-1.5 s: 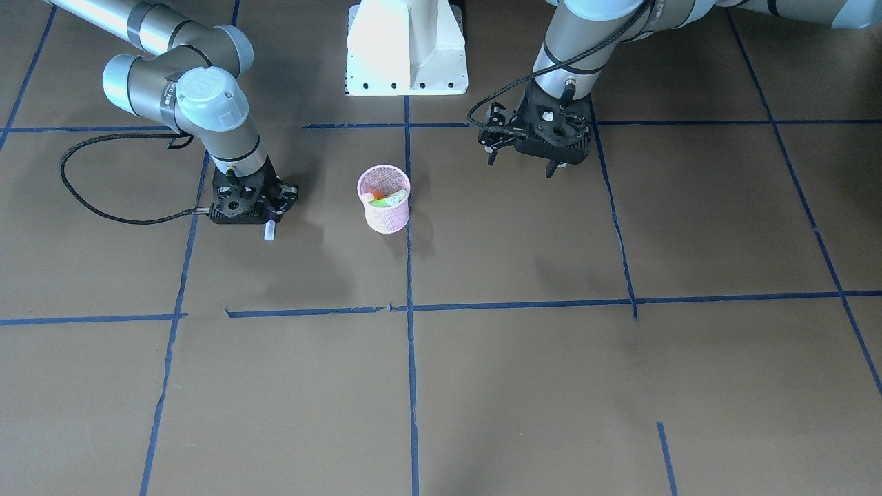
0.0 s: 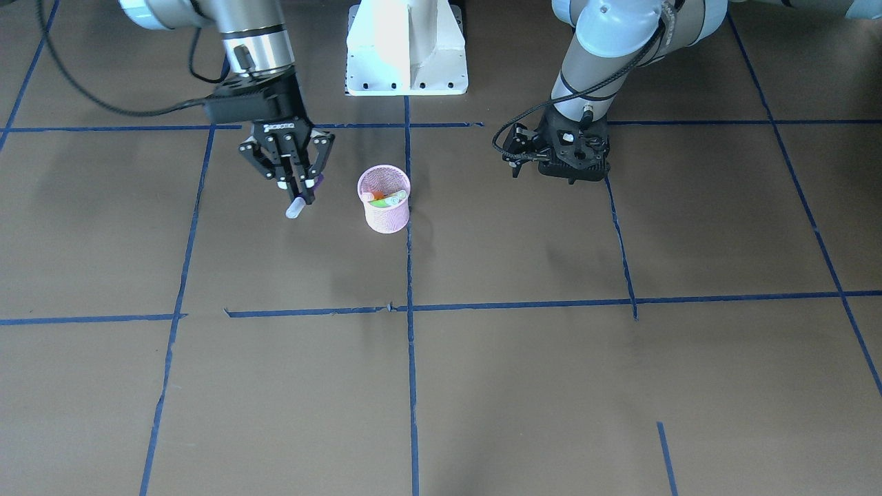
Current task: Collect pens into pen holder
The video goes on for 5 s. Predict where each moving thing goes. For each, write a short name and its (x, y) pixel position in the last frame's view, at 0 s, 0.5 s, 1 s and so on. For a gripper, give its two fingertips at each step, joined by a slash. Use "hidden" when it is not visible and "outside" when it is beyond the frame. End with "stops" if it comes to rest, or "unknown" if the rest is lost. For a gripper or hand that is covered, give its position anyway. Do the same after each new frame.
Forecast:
purple pen with pale cap: (305, 197) (329, 189) (354, 182) (366, 184) (372, 191) (377, 199) stops
robot's left gripper: (567, 181)/(516, 174) (568, 184)/(518, 178) (568, 187)/(518, 182) (567, 187)/(517, 182) (567, 186)/(516, 181) (566, 184)/(516, 179) (567, 185)/(517, 179) (581, 190)/(530, 185) (653, 198)/(600, 190) (801, 196)/(744, 182) outside/(870, 160)
robot's right gripper: (314, 203)/(303, 204) (350, 183)/(340, 184) (367, 183)/(357, 184) (373, 187)/(363, 188) (389, 179)/(357, 183) (403, 160)/(350, 168) (375, 172)/(323, 175) (322, 181)/(266, 187) (224, 200)/(163, 214) (69, 201)/(2, 223) outside

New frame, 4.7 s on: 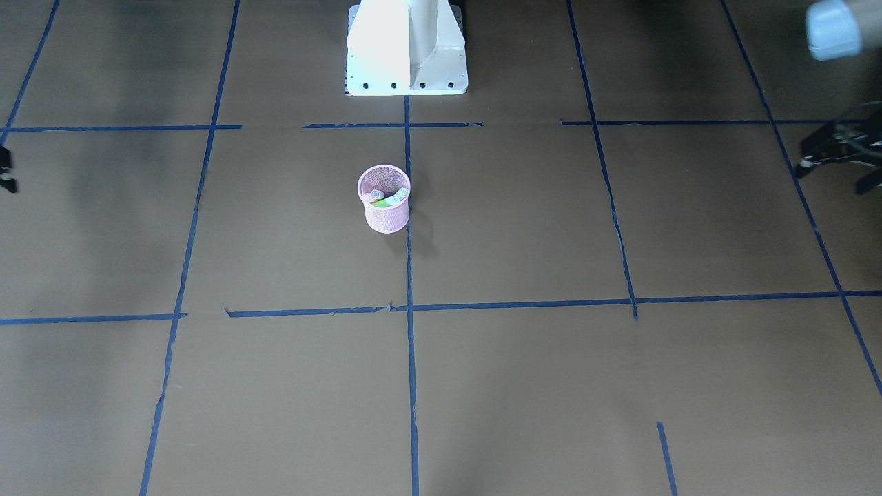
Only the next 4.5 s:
robot's left gripper: (855, 190)/(799, 175) outside outside outside outside outside outside outside stops
robot's right gripper: (5, 193)/outside outside outside outside stops

